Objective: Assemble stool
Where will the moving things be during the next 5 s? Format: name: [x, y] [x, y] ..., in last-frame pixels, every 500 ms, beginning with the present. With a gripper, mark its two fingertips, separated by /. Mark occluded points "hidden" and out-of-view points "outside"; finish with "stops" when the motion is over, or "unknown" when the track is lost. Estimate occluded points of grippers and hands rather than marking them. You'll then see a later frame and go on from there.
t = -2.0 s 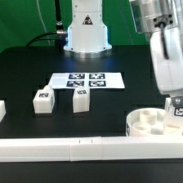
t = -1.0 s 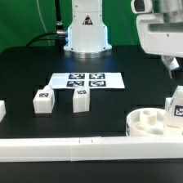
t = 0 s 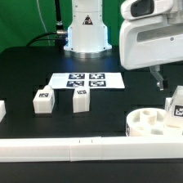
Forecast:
white stool leg: [177, 110] [177, 110] [177, 110] [177, 110] [176, 111] [174, 112] [173, 112] [174, 112] [175, 112] [173, 111] [171, 111]
gripper: [168, 88]/outside [167, 93]/outside [171, 96]/outside [177, 102]/[181, 87] [177, 102]/[178, 91] [174, 101]/[176, 94] [171, 101]/[179, 94] [168, 99]/outside [167, 98]/outside [166, 97]/outside [166, 96]/outside

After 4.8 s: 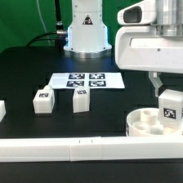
gripper: [166, 96]/outside [169, 95]/[181, 100] [173, 94]/[180, 101] [171, 90]/outside [172, 80]/outside [166, 80]/outside [161, 84]/outside [163, 85]/outside [163, 88]/outside [169, 91]/[181, 77] [175, 100]/[170, 85]

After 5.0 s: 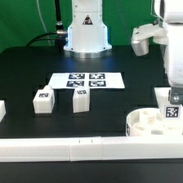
white stool leg: [170, 110] [170, 110] [170, 110] [169, 110] [171, 110] [173, 109] [174, 108] [174, 108] [174, 108] [175, 109] [175, 109]
round white stool seat: [154, 126] [154, 126] [154, 126] [154, 126] [154, 126] [154, 126] [154, 126] [154, 126] [154, 124] [153, 122] [151, 120]
gripper: [175, 100]/[170, 85] [175, 103]/[165, 88] [174, 102]/[169, 92] [171, 101]/[171, 93] [169, 98]/[180, 93] [167, 96]/outside [166, 95]/outside [169, 92]/outside [172, 91]/outside [175, 91]/outside outside

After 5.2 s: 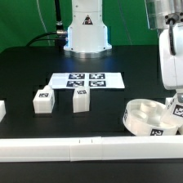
white stool leg: [176, 110] [169, 108] stops
round white stool seat: [151, 119] [147, 122] stops
gripper: outside [170, 71]/[175, 79] [166, 70]/[171, 78] [129, 72]/[150, 77] [122, 73]/[147, 77] [114, 73]/[141, 76] [104, 79]/[142, 78] [85, 86]/[123, 84] [68, 95]/[103, 94] [59, 102]/[91, 102] [65, 101]/[96, 100]

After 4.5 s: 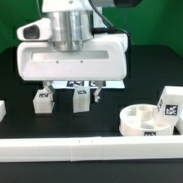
white stool leg: [81, 99] [81, 99] [81, 99] [81, 99] [81, 99] [82, 99] [87, 90] [93, 80] [96, 82] [105, 83] [112, 85]
gripper: [59, 102]/[91, 102] [65, 101]/[96, 100] [64, 97]/[94, 97] [68, 96]/[97, 97] [68, 100]/[96, 102] [75, 102]/[89, 103] [78, 93]/[93, 94] [85, 82]/[101, 83] [91, 84]/[108, 85] [95, 86]/[112, 87] [102, 82]/[120, 82]

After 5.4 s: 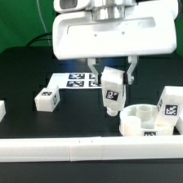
white stool leg: [169, 108] [169, 108] [169, 108] [169, 108] [169, 108] [169, 108] [168, 108] [166, 107] [165, 108] stops
white stool leg: [114, 90] [118, 89] [128, 87] [139, 87] [136, 90] [132, 93] [130, 96] [128, 99] [126, 100] [122, 102] [122, 102]
round white stool seat: [147, 122] [147, 122] [147, 122] [147, 122] [147, 122] [147, 122] [145, 121] [144, 121] [142, 122] stops
gripper: [105, 83]/[124, 82] [108, 79]/[128, 78] [125, 76]/[145, 73] [128, 78]/[148, 76] [119, 81]/[138, 79] [122, 83]/[141, 81] [123, 87]/[142, 85] [119, 91]/[138, 89] [117, 92]/[136, 90] [104, 76]/[141, 71] [104, 74]/[142, 69]

